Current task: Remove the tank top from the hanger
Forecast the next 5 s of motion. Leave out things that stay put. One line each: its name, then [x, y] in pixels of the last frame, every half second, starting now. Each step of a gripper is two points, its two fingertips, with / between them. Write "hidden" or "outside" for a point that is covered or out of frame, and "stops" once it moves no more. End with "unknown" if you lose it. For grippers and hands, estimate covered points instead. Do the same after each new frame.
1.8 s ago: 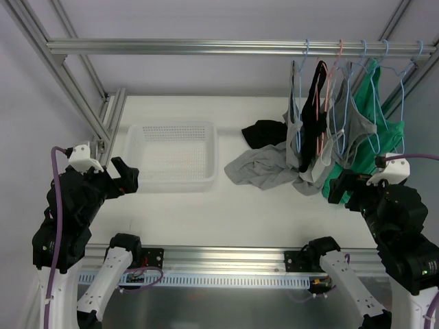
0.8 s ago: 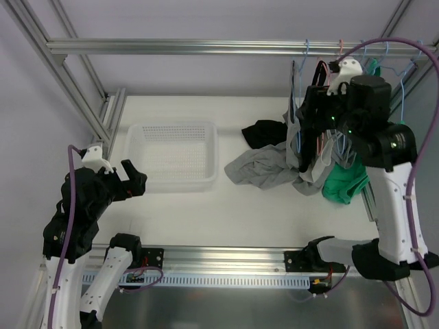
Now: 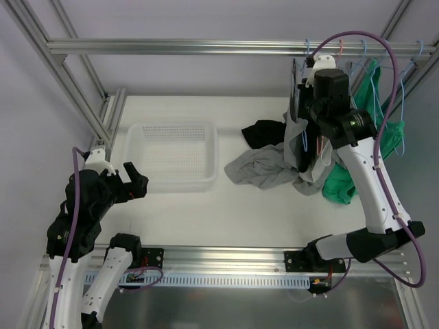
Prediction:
grey tank top: [274, 153] [273, 149] [271, 157] [268, 167] [268, 171] [268, 171] [265, 162] [260, 180] [257, 193] [255, 202] [250, 199]
blue wire hanger: [302, 96] [302, 84] [299, 120] [295, 155] [293, 158] [292, 156] [293, 171] [293, 169] [285, 167] [275, 165] [270, 167]
robot's left gripper: [120, 181]/[147, 177] [122, 182]/[149, 178] [162, 146]/[181, 147] [245, 103]/[263, 123] [254, 105]/[268, 120] [261, 118]/[263, 120] [235, 91]/[236, 91] [251, 103]/[251, 103] [245, 158]/[246, 158] [237, 151]/[238, 151] [230, 147]/[231, 147]
robot's right gripper: [302, 103]/[302, 103] [302, 94]/[302, 94] [307, 126]/[307, 126] [303, 172]/[303, 172] [301, 175]/[301, 175] [300, 173]/[300, 173] [306, 190]/[306, 190] [318, 202]/[318, 202] [292, 172]/[292, 172] [291, 170]/[291, 170] [296, 176]/[296, 176]

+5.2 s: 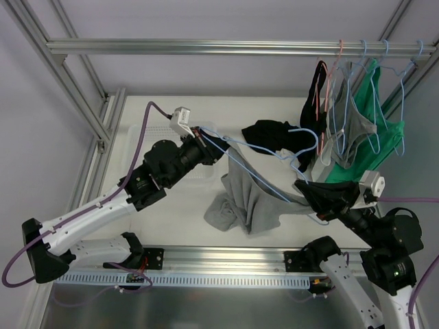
grey tank top: [248, 198] [246, 188] [251, 195] [256, 196] [261, 203] [261, 202] [259, 199] [251, 198] [248, 205] [250, 211] [250, 211]
blue wire hanger: [269, 167] [276, 171] [277, 174] [288, 161] [297, 130] [294, 108] [304, 92] [299, 85] [303, 78] [315, 100] [305, 117]
robot's left gripper: [229, 139]/[230, 139] [216, 116]/[216, 116] [235, 132]/[235, 131] [244, 133]/[244, 133] [274, 168]/[275, 168] [292, 239]/[292, 239] [265, 217]/[265, 218] [247, 222]/[247, 222] [236, 224]/[237, 224] [216, 213]/[241, 220] [206, 188]/[231, 198]
robot's right gripper: [297, 180]/[297, 180] [296, 195]/[296, 195] [302, 193]/[302, 193] [307, 182]/[308, 182] [313, 145]/[313, 145] [304, 126]/[304, 126] [310, 120]/[310, 120] [297, 117]/[297, 117] [302, 106]/[302, 106] [321, 133]/[321, 133] [305, 127]/[305, 127]

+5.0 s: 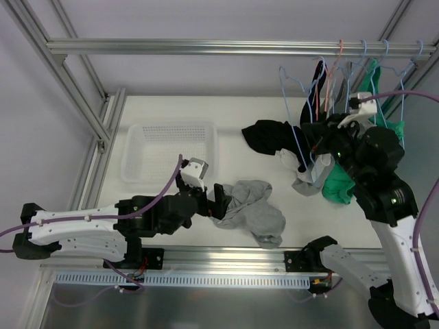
grey tank top: [250, 211] [250, 211] [250, 211] [250, 211] [251, 213] [245, 187] [202, 138] [176, 143] [181, 157] [182, 161] [182, 161]
blue wire hanger: [303, 117] [294, 93] [288, 95] [280, 96] [284, 96] [286, 96] [283, 96] [280, 96] [280, 96] [281, 96] [284, 96]
robot's left gripper: [205, 187]/[231, 197] [202, 186]/[228, 198] [215, 186]/[240, 201] [240, 195]/[261, 210] [247, 206]/[261, 215] [241, 194]/[244, 195] [187, 126]/[190, 126] [164, 150]/[187, 144] [140, 134]/[166, 125] [147, 164]/[173, 163] [146, 168]/[171, 168]
robot's right gripper: [304, 125]/[304, 125] [294, 95]/[294, 95] [281, 102]/[282, 102] [303, 139]/[329, 135] [311, 181]/[336, 170] [315, 182]/[340, 171] [311, 174]/[338, 163] [295, 153]/[322, 147] [318, 124]/[348, 123] [320, 110]/[337, 108] [322, 96]/[326, 96]

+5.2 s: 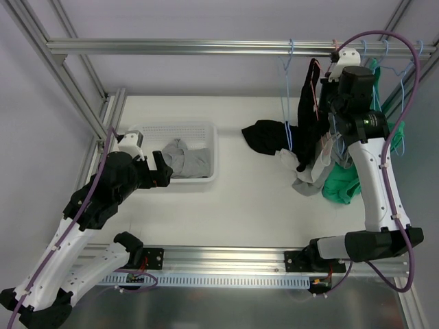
black tank top: [294, 127] [294, 114] [298, 134] [296, 174] [292, 200] [290, 200] [286, 195] [284, 192] [280, 191] [270, 188] [256, 186]
pink wire hanger: [322, 95] [327, 79] [329, 120] [336, 171] [338, 200] [328, 197] [320, 184] [317, 180] [314, 182] [303, 187] [289, 187]
robot's left gripper: [146, 169]/[171, 169] [146, 171]/[172, 171] [164, 165]/[187, 169] [256, 114]/[274, 141] [294, 124]/[305, 147] [271, 129]/[288, 153] [254, 116]/[276, 136] [275, 134]/[286, 150] [280, 140]/[280, 141] [227, 113]/[228, 113] [211, 116]/[212, 117]
robot's right gripper: [324, 95]/[324, 95] [328, 79]/[328, 79] [331, 123]/[331, 123] [343, 196]/[343, 196] [343, 218]/[343, 218] [335, 205]/[335, 205] [329, 190]/[329, 190] [325, 187]/[325, 187] [321, 187]/[321, 187] [307, 193]/[307, 193] [306, 204]/[306, 204]

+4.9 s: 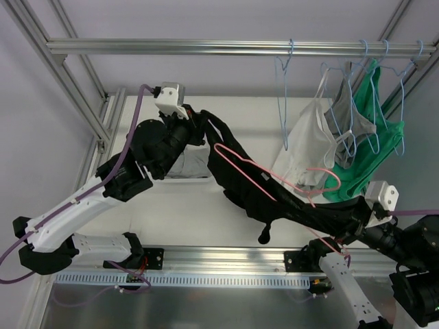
black tank top: [257, 185] [252, 195] [256, 208] [257, 209] [257, 208] [257, 208] [257, 208] [257, 208] [257, 209] [256, 208] [230, 183]
pink wire hanger: [289, 194] [288, 143] [333, 96] [325, 125] [300, 120] [283, 93] [276, 93] [270, 95] stops
robot's left gripper: [206, 113]/[207, 113] [227, 144]/[228, 145] [266, 198]/[267, 199] [228, 195]/[249, 208] [197, 182]/[220, 192] [192, 183]/[216, 194] [196, 188]/[219, 199] [215, 194]/[237, 208] [244, 194]/[264, 209] [246, 201]/[257, 208] [233, 189]/[234, 189]
robot's right gripper: [305, 205]/[305, 205] [298, 167]/[298, 167] [334, 116]/[334, 116] [335, 148]/[335, 148] [294, 122]/[294, 122] [282, 91]/[282, 91] [278, 95]/[278, 95] [267, 115]/[295, 111] [317, 165]/[347, 158] [313, 173]/[341, 165] [312, 175]/[340, 165]

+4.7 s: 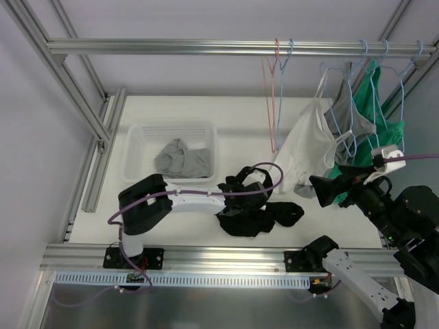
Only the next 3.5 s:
black tank top: [254, 207] [210, 162] [170, 130] [172, 152] stops
robot's left gripper: [242, 205]/[244, 206] [217, 157]/[219, 158] [162, 113]/[164, 112] [166, 146]/[174, 144] [128, 135]/[154, 123] [107, 180]/[136, 171] stops
robot's right gripper: [311, 175]/[339, 166] [313, 173]/[342, 164] [312, 169]/[341, 161] [302, 168]/[330, 160] [300, 166]/[329, 160] [325, 181]/[357, 179] [320, 180]/[351, 180] [316, 177]/[346, 178]

